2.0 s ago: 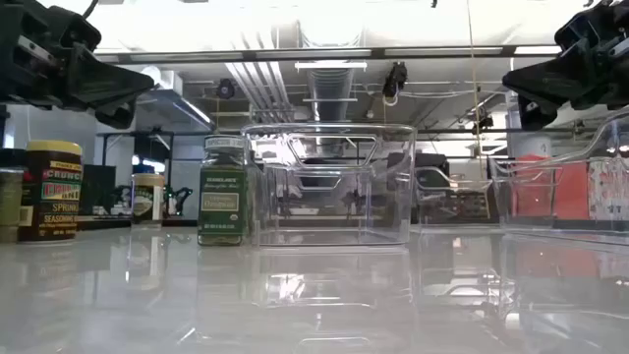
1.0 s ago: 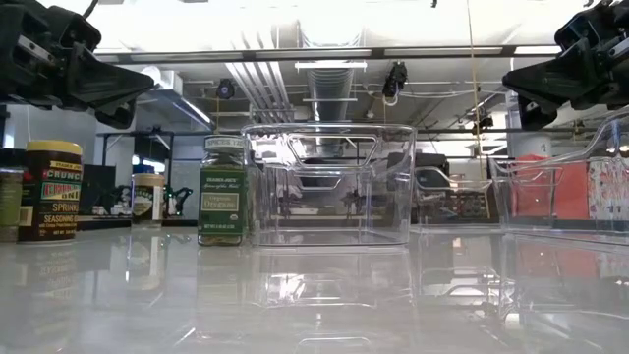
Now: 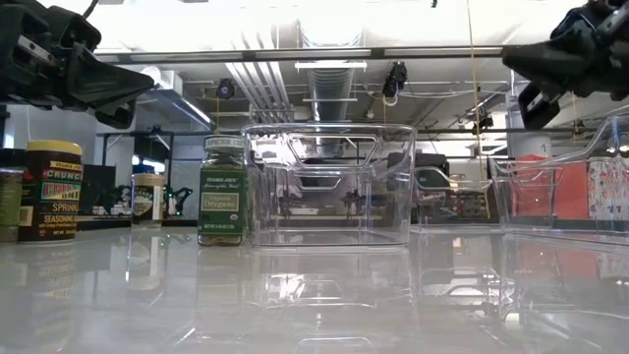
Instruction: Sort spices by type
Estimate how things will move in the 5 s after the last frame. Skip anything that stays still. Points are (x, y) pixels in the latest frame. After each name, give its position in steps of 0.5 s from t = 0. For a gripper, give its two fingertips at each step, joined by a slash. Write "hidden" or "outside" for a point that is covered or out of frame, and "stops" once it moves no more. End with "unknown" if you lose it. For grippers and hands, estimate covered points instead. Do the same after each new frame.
robot's left gripper: (151, 83)/(151, 83) (151, 83)/(151, 83) (154, 73)/(154, 73) (163, 34)/(163, 34) (160, 80)/(163, 78) (146, 117)/(175, 113) (146, 146)/(179, 145) (154, 159)/(182, 163) (155, 174)/(178, 176) (148, 177)/(164, 181) (149, 179)/(162, 183)
robot's right gripper: (501, 72)/(501, 73) (455, 54)/(455, 54) (386, 9)/(393, 29) outside outside/(362, 19) outside/(406, 1) outside/(420, 8) outside/(423, 11) outside/(430, 18) outside/(430, 18) outside/(436, 19)

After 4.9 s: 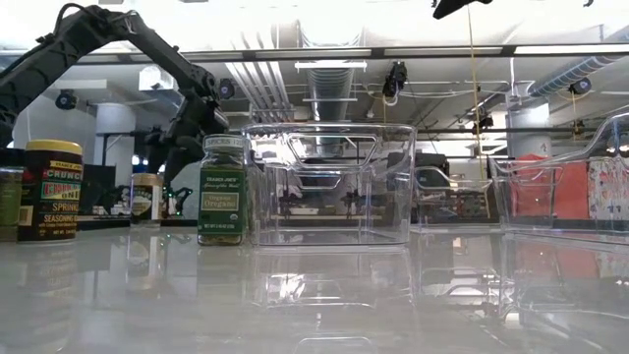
furikake seasoning jar with gold lid: (145, 201) (143, 201) (148, 197) (172, 178) (196, 159) (252, 170) (285, 192) (289, 195) (277, 196) (261, 198) (260, 198)
robot's left gripper: (151, 178)/(165, 182) (144, 180)/(153, 185) (142, 181)/(146, 185) (143, 173)/(147, 176) (185, 142)/(201, 139) (231, 153)/(254, 148) (271, 177)/(295, 171) (270, 170)/(293, 162) (257, 165)/(280, 158) (229, 177)/(253, 173) (241, 170)/(267, 164)
robot's right gripper: outside/(434, 19) outside/(440, 21) outside/(445, 21) outside/(447, 18) outside/(438, 18) outside/(451, 7) outside/(478, 12) outside/(470, 13) outside/(470, 15) outside/(462, 11) outside/(451, 7)

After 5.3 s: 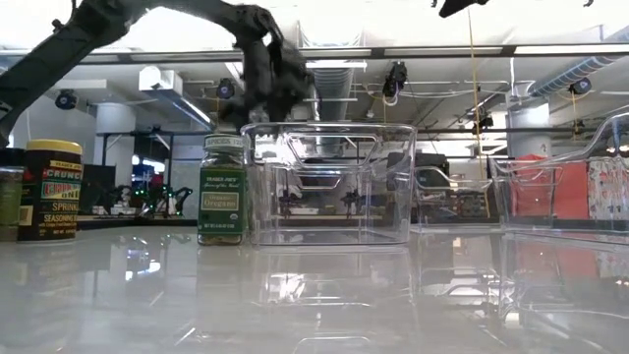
furikake seasoning jar with gold lid: (260, 198) (260, 198) (260, 198) (260, 198) (260, 198) (260, 198) (260, 167) (301, 90) (386, 87) (427, 134) (431, 167)
robot's left gripper: (252, 142)/(276, 133) (235, 67)/(250, 51) (196, 45)/(200, 25) (175, 41)/(176, 17) (168, 47)/(169, 23) (166, 43)/(166, 19) (159, 34)/(158, 9) (164, 33)/(164, 12) (192, 29)/(195, 2) (197, 14)/outside (204, 19)/outside
robot's right gripper: outside/(437, 15) outside/(356, 26) (266, 50)/(284, 68) (245, 135)/(267, 143) (238, 161)/(259, 165) (240, 183)/(260, 184) (243, 175)/(259, 178) (292, 56)/(303, 66) (400, 58)/(403, 67) (429, 133)/(429, 137) (429, 164)/(425, 167)

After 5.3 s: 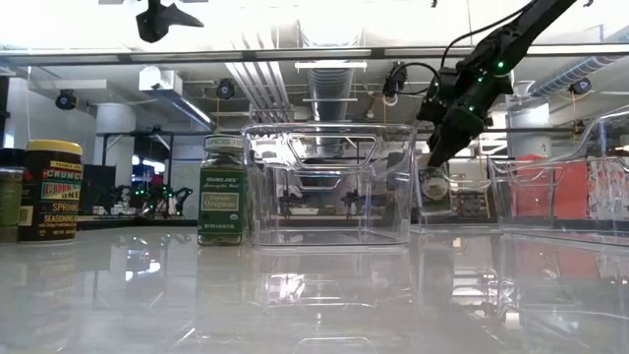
robot's left gripper: (206, 22)/outside (205, 20)/outside (204, 17)/outside (201, 48)/(203, 21) (110, 40)/(103, 3) outside outside outside outside outside outside
robot's right gripper: (428, 169)/(424, 173) (429, 179)/(423, 183) (431, 173)/(425, 178) (427, 117)/(416, 122) (408, 35)/(404, 50) outside/(344, 5) outside outside outside outside outside

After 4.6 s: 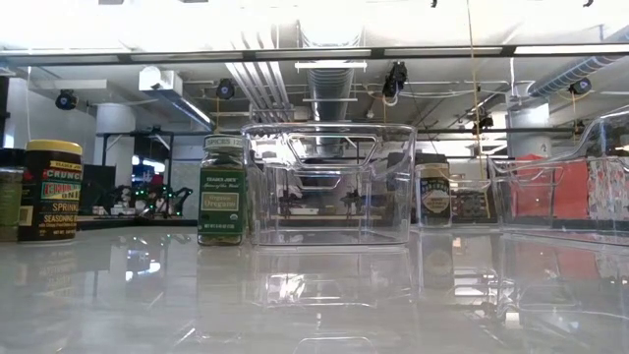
furikake seasoning jar with gold lid: hidden hidden hidden (27, 74) (129, 108) (269, 154) (286, 160) (295, 169) stops
robot's left gripper: outside outside outside outside (185, 70)/(165, 25) (271, 131)/(277, 112) (286, 139)/(300, 111) (297, 112)/(316, 61) outside outside (106, 43)/(129, 8)
robot's right gripper: outside outside outside outside outside outside outside outside outside outside (343, 14)/(276, 73)

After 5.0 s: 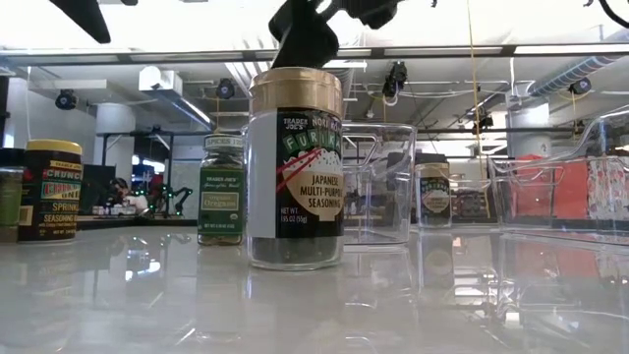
furikake seasoning jar with gold lid: (295, 169) (295, 169) (293, 168) (286, 163) (293, 110) (300, 58) (354, 27) (458, 76) (477, 148) (474, 183) (471, 191)
robot's left gripper: (106, 43)/(129, 8) (107, 71)/(133, 36) (115, 45)/(134, 2) outside outside outside outside outside outside stops
robot's right gripper: (343, 14)/(276, 73) (333, 84)/(262, 114) (333, 130)/(264, 149) (310, 122)/(254, 138) (311, 115)/(256, 135) outside/(267, 44) outside (452, 60)/(450, 66) (470, 129)/(469, 134) (468, 158)/(464, 161) (465, 171)/(461, 174)

